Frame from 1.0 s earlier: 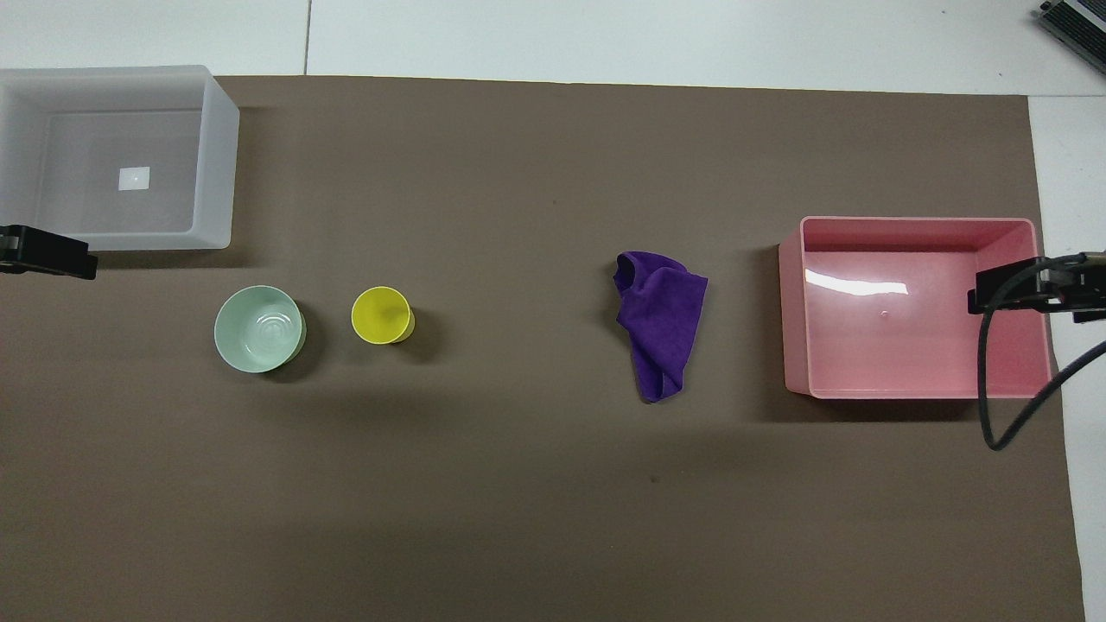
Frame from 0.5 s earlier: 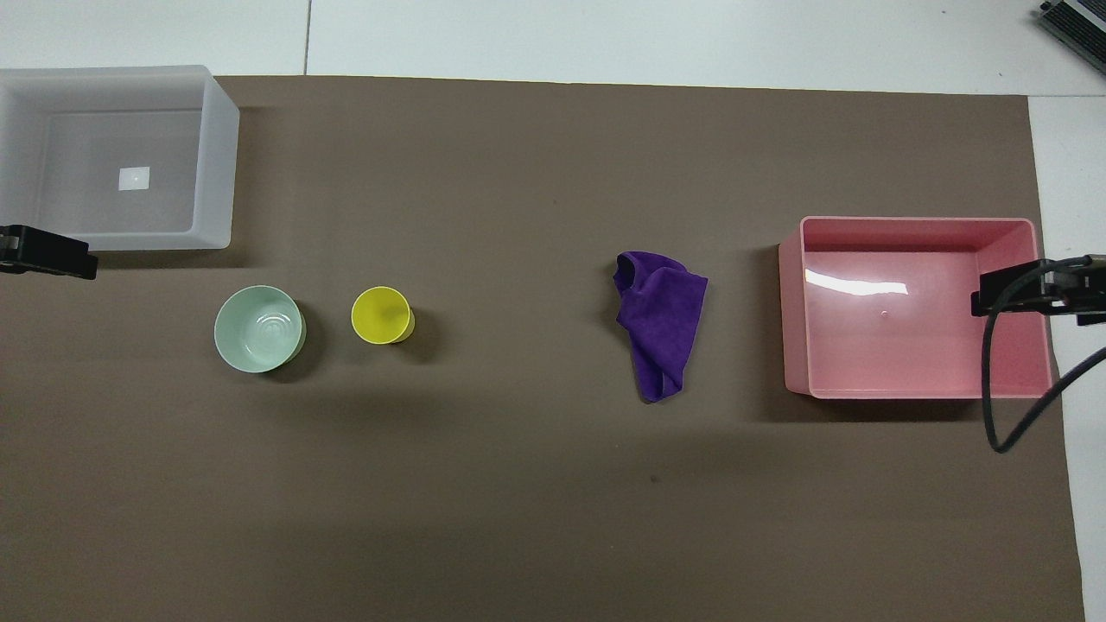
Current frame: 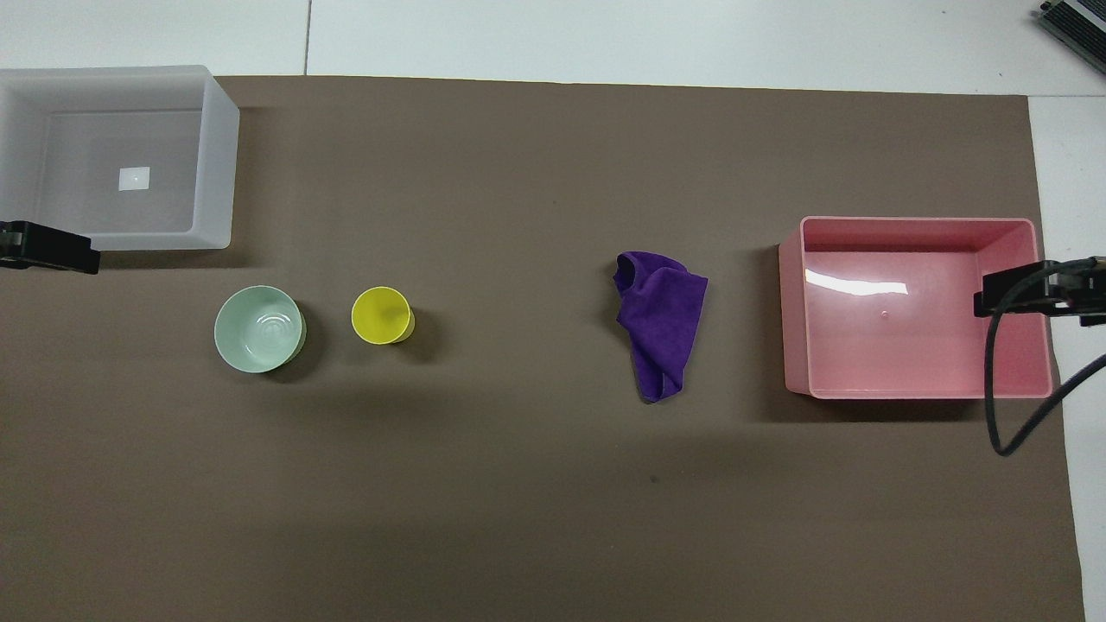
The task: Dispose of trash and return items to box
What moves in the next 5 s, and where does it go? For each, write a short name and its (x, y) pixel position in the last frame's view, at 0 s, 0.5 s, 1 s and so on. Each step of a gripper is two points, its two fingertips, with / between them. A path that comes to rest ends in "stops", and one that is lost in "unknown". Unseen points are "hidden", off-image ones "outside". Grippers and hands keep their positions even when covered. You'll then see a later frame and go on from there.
mint green bowl: (259, 328) (259, 328) (259, 328) (259, 328) (262, 328) (252, 308) (196, 241) (140, 157) (137, 145) (144, 158) (145, 162)
purple cloth: (660, 318) (660, 318) (660, 318) (660, 318) (660, 318) (660, 318) (660, 318) (660, 318) (659, 301) (762, 266) (934, 263)
robot's left gripper: (84, 259)/outside (136, 260)/(49, 255) (203, 286)/(129, 286) (243, 316)/(177, 317) (262, 331)/(211, 331) (226, 317)/(224, 317) (149, 239)/(147, 239) (83, 148)/(81, 148) (103, 145)/(101, 145) (114, 153)/(94, 155) (142, 133)/(69, 133)
robot's right gripper: (1082, 313)/(982, 305) (1088, 314)/(987, 305) outside/(1003, 305) (1090, 307)/(988, 299) (950, 263)/(862, 266) (742, 245)/(670, 247) (677, 264)/(616, 266) (666, 289)/(631, 291) (675, 275)/(673, 275) (783, 242)/(781, 241) (1004, 240)/(1001, 240)

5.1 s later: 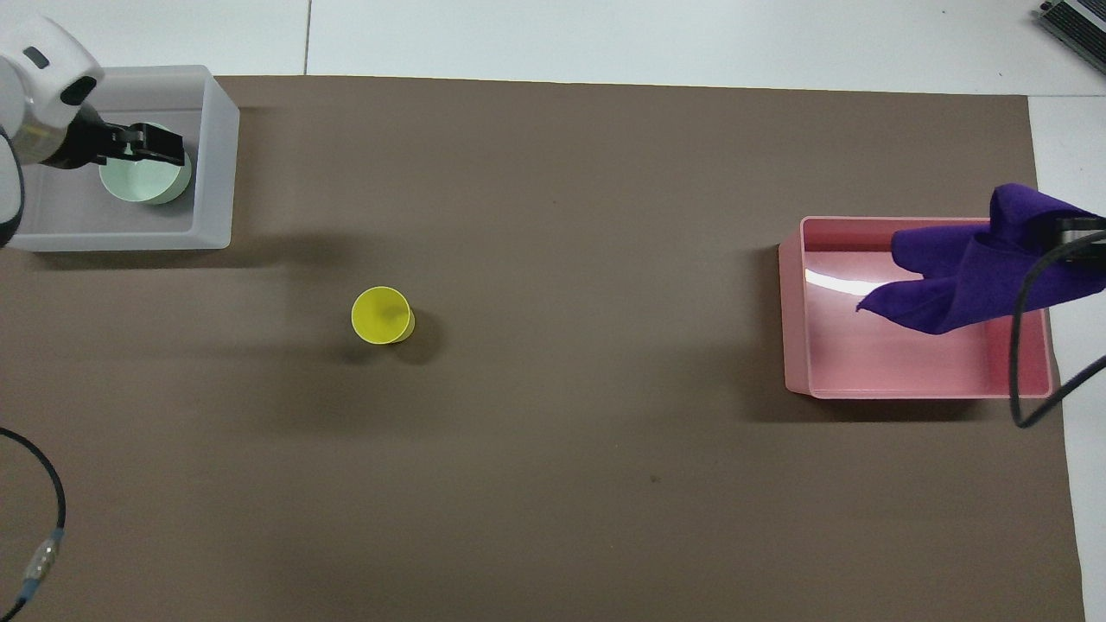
yellow cup: (382, 316) (382, 316) (382, 316) (375, 310) (314, 263) (192, 179) (125, 137) (127, 142) (135, 151) stops
purple cloth: (983, 268) (957, 286) (893, 313) stops
robot's left gripper: (175, 154)/(102, 153) (334, 253)/(266, 251) (374, 304)/(315, 299) (362, 306)/(357, 306) (291, 261)/(288, 261) (162, 178)/(160, 179) (93, 136)/(90, 137) (100, 146)/(98, 146) (111, 152)/(104, 153) (121, 132)/(63, 135) (189, 179)/(111, 168)
robot's right gripper: (1059, 246)/(1056, 246) (1017, 271)/(1015, 271) (927, 301)/(926, 301) (929, 303)/(892, 302) (964, 283)/(895, 277) (986, 285)/(904, 275) (1092, 298)/(991, 284) (1076, 308)/(978, 295) (1068, 313)/(966, 305) stops

